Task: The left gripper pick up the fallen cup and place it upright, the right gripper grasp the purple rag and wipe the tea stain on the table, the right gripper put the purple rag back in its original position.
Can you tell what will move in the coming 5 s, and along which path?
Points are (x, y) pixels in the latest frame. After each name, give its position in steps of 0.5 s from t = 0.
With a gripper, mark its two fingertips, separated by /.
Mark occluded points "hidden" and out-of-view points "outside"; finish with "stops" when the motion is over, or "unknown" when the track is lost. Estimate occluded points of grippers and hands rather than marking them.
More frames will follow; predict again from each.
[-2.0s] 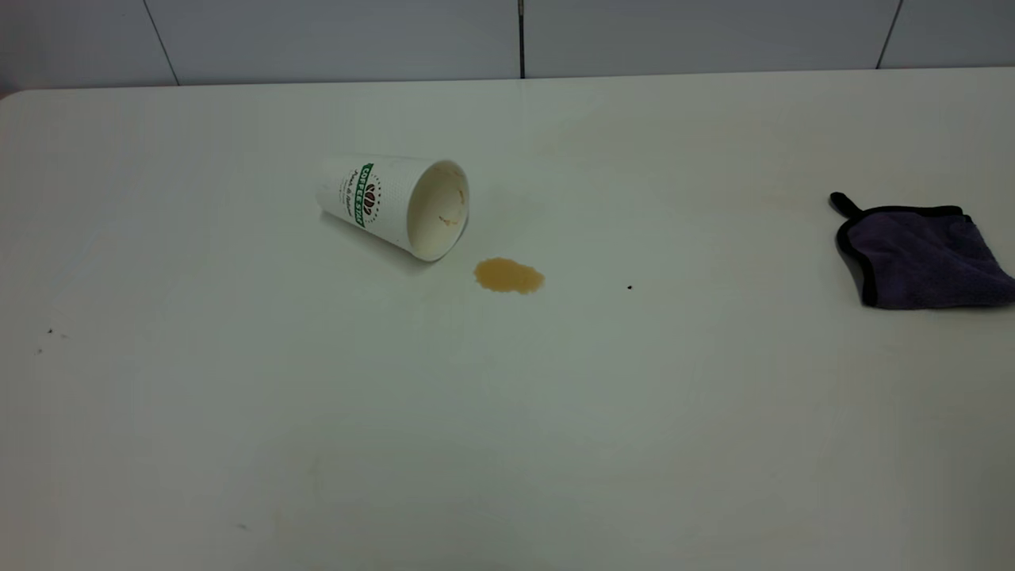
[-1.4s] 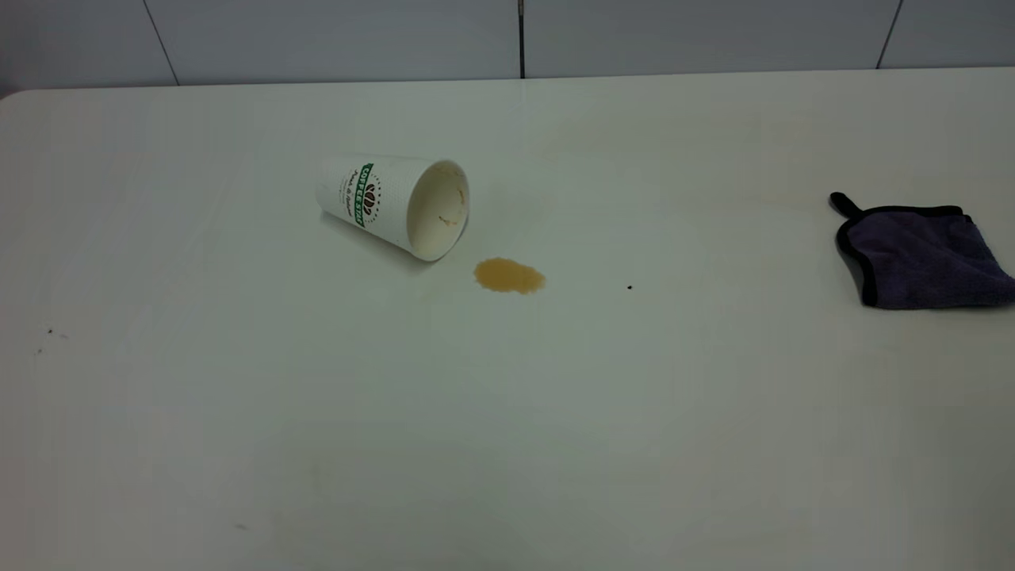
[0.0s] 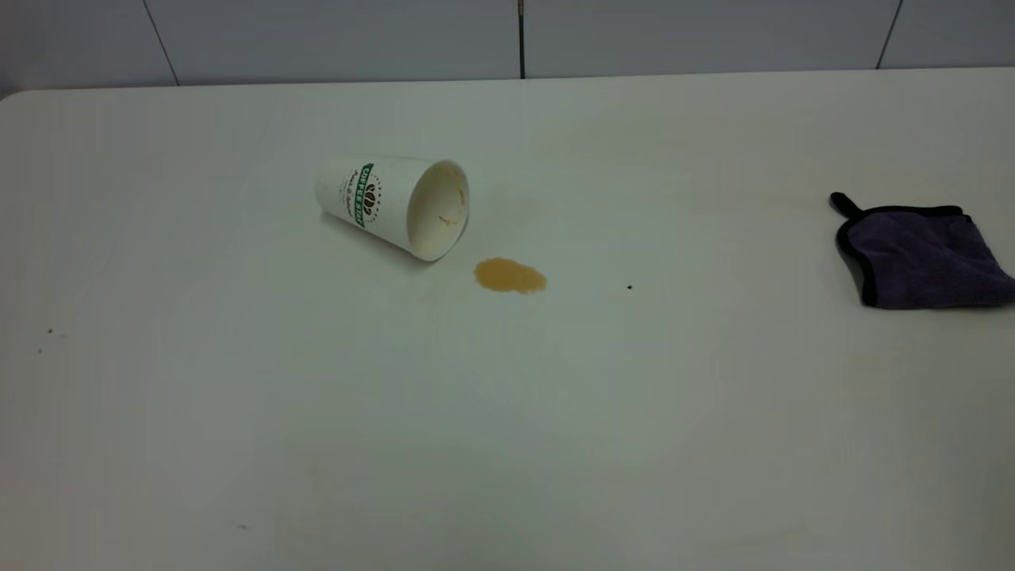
white paper cup: (396, 206) (396, 206) (396, 206) (396, 206) (394, 206) (380, 202) (364, 156) (351, 90) (356, 106) (364, 142) (373, 179)
robot's left gripper: outside outside outside (323, 37)/(389, 93) (394, 142)/(444, 192) (372, 134)/(411, 185) (338, 117)/(339, 117) (308, 27)/(308, 27) (321, 120)/(321, 120) (329, 162)/(341, 163) (284, 46)/(345, 52)

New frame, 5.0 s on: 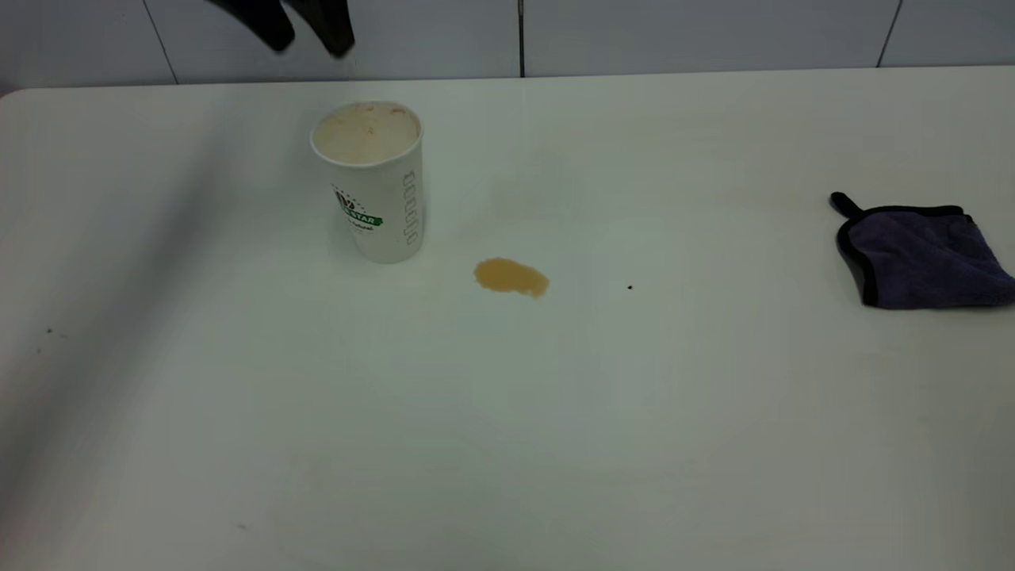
robot's left gripper: (284, 46)/(345, 52) outside outside stops

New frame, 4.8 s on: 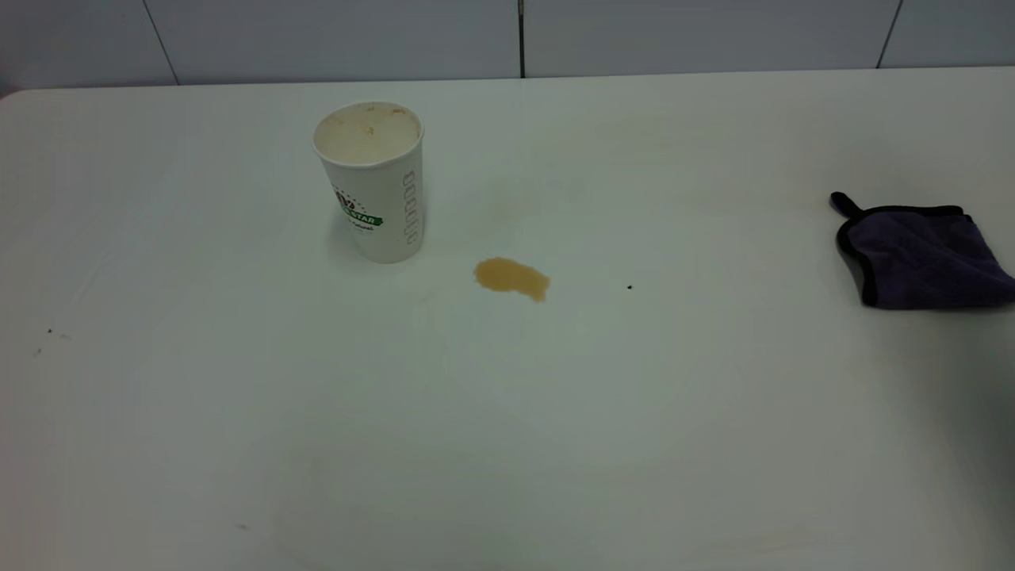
purple rag: (923, 257) (923, 257) (923, 257) (916, 256) (845, 255) (638, 245) (557, 244) (515, 286) (553, 282) (648, 255) (736, 248)
robot's right gripper: outside (937, 155)/outside (880, 210)/(940, 189) (874, 230)/(920, 214) (813, 228)/(819, 227) (610, 208)/(616, 207) (522, 219)/(529, 218) (447, 264)/(454, 263) (534, 299)/(541, 297) (541, 242)/(547, 240) (565, 282)/(572, 281)

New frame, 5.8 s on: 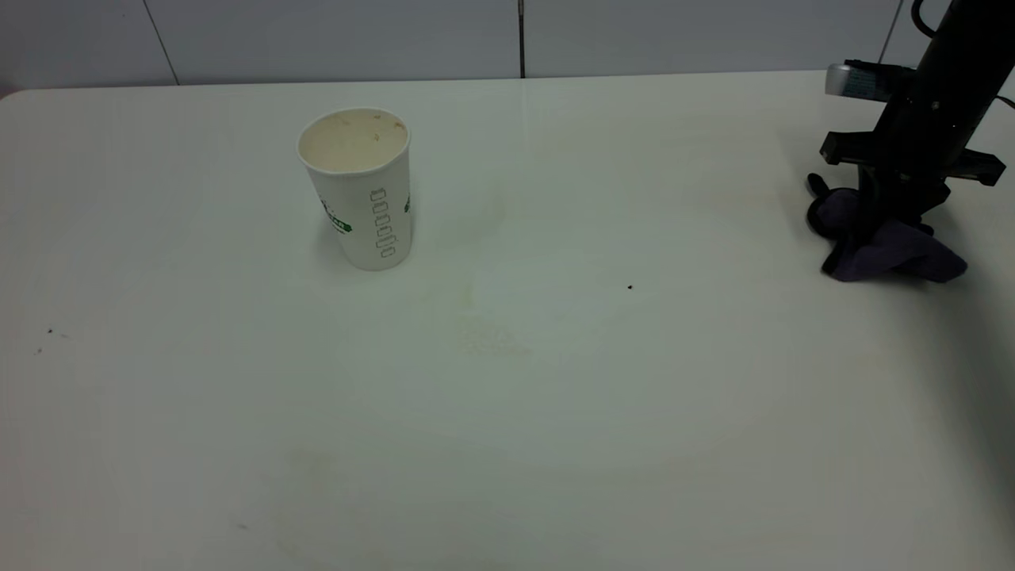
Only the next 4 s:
robot's right gripper: (845, 216)/(854, 217) (833, 155)/(901, 158) outside outside stops

